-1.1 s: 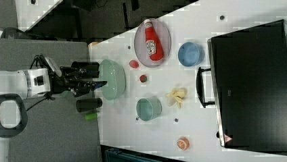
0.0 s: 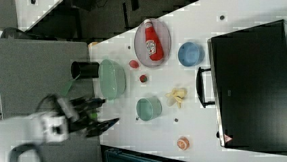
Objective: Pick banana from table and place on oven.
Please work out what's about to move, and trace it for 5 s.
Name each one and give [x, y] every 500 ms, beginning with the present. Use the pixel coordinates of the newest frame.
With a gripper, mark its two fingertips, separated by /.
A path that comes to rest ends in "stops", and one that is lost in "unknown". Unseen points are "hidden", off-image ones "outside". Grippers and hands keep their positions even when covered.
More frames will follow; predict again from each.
peeled toy banana: [176, 97] [176, 97] [176, 97] [174, 95] [173, 94] [153, 94] [116, 95] [135, 94] [172, 92] [209, 90] [225, 91]
black robot gripper: [105, 101]/[119, 119] [134, 92]/[147, 108] [161, 84]/[172, 98] [165, 85]/[174, 96] [170, 86]/[176, 93] [153, 87]/[159, 94] [116, 88]/[123, 97] [135, 88]/[142, 96] [171, 87]/[178, 95] [207, 85]/[213, 93] [217, 86]/[224, 98]

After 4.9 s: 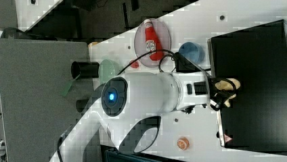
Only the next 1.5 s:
black robot gripper: [220, 86]/[226, 95] [207, 85]/[219, 107] [144, 92]/[158, 113] [73, 101]/[89, 119]

